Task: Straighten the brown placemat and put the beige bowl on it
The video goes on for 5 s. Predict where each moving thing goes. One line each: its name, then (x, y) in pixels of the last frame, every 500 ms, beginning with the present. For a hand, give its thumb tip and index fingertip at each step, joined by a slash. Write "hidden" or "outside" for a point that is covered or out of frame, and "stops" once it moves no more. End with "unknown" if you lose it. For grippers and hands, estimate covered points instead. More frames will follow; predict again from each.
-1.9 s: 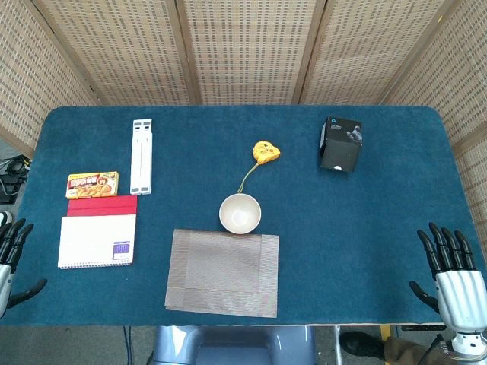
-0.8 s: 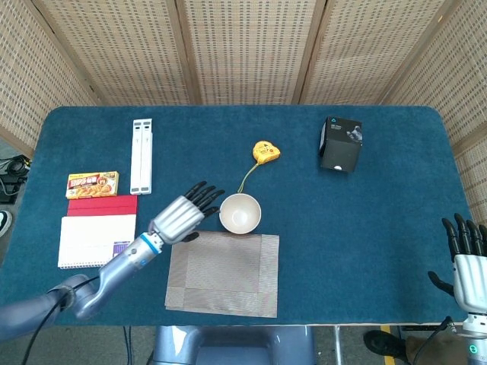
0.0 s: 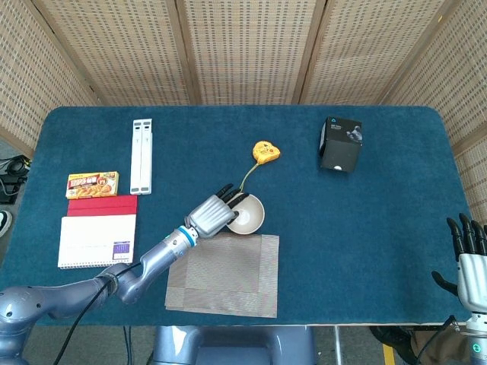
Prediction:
beige bowl: (244, 214) (213, 171) (176, 151) (168, 156) stops
left robot hand: (227, 225)/(237, 214) (196, 183)/(202, 171) (161, 166)/(166, 153) (161, 172)/(166, 131) (171, 208)/(188, 171) (157, 279)/(178, 259) (157, 302)/(177, 286) (162, 304)/(181, 289) (167, 304)/(185, 290) (172, 302)/(188, 291) (175, 299)/(189, 291)
right robot hand: (433, 273)/(448, 219) (430, 274)/(445, 220) (428, 274)/(440, 220) stops

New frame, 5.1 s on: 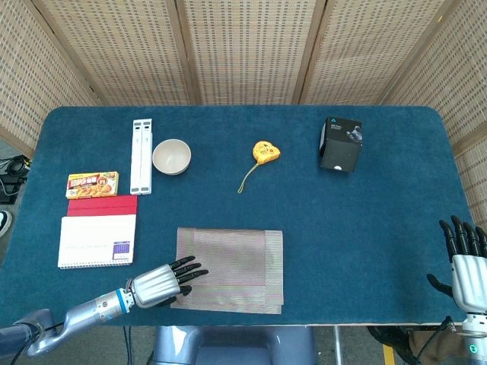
brown placemat: (228, 270) (228, 270) (229, 270) (230, 267) (231, 256) (234, 229) stops
left robot hand: (176, 299)/(189, 290) (176, 300)/(186, 294) (181, 297)/(188, 293) (187, 280)/(193, 273) (199, 207)/(208, 194) (198, 157)/(202, 143) (198, 165)/(207, 115) (171, 180)/(177, 126) (105, 225)/(98, 169) (82, 239)/(73, 181) (73, 243)/(64, 185)
right robot hand: (428, 275)/(441, 221) (428, 276)/(440, 222) (427, 277)/(439, 222) (426, 278)/(438, 223) (425, 277)/(436, 223) (422, 277)/(434, 223) (421, 277)/(430, 223) (414, 281)/(419, 227) (383, 286)/(377, 239) (303, 300)/(284, 276) (261, 306)/(236, 294)

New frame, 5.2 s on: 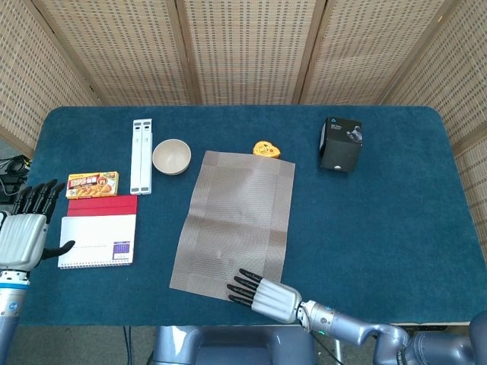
brown placemat: (234, 228) (234, 228) (233, 226) (236, 227) (243, 235) (268, 241) (288, 241) stops
left robot hand: (74, 243)/(65, 184) (74, 243)/(65, 183) (76, 242)/(68, 184) (78, 243)/(71, 186) (80, 245)/(74, 187) (84, 247)/(80, 190) (87, 249)/(85, 192) (98, 249)/(101, 193) (130, 246)/(149, 201) (176, 246)/(208, 220) (202, 244)/(233, 227)
right robot hand: (255, 306)/(229, 297) (253, 306)/(229, 298) (247, 300)/(228, 292) (249, 297)/(239, 291) (268, 298)/(263, 295) (308, 261)/(295, 254) (331, 212)/(315, 202) (347, 207)/(332, 185) (378, 236)/(378, 195) (395, 252)/(407, 203) (395, 252)/(408, 203)

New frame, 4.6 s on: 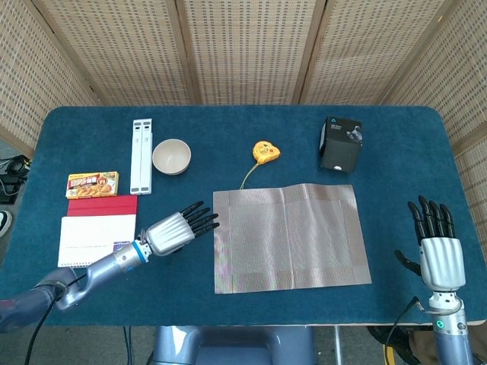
brown placemat: (289, 239) (289, 239) (290, 239) (293, 238) (296, 238) (297, 237) (297, 238) (285, 241) (267, 246) (252, 248) (240, 249)
left robot hand: (185, 246)/(219, 224) (206, 243)/(236, 228) (221, 242)/(248, 231) (230, 242)/(250, 233) (234, 242)/(249, 235) (236, 242)/(248, 236) (236, 242)/(245, 236) (225, 249)/(233, 243) (206, 256)/(214, 252) (190, 257)/(198, 252) (178, 255)/(185, 250)

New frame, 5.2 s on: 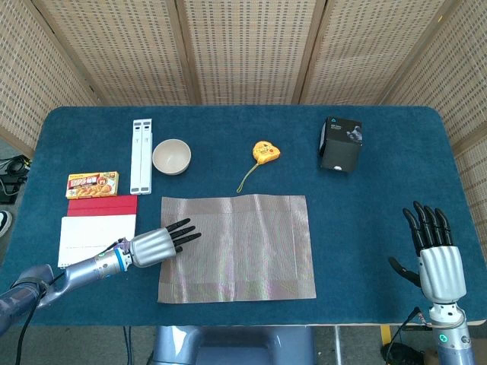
beige bowl: (171, 157) (171, 157) (171, 157) (171, 157) (171, 157) (171, 157) (176, 156) (201, 174) (221, 241) (222, 254) (221, 254)
left robot hand: (174, 255)/(181, 249) (170, 255)/(178, 250) (169, 257)/(178, 252) (152, 226)/(186, 202) (138, 181)/(151, 143) (161, 179)/(170, 157) (165, 179)/(173, 160) (183, 195)/(194, 179) (206, 249)/(217, 241) (208, 260)/(218, 254) (194, 256)/(230, 237)
right robot hand: (390, 259)/(404, 209) (390, 259)/(404, 209) (390, 259)/(404, 210) (390, 259)/(406, 209) (390, 258)/(405, 208) (392, 255)/(406, 206) (393, 255)/(409, 205) (391, 256)/(407, 206) (394, 256)/(411, 206) stops

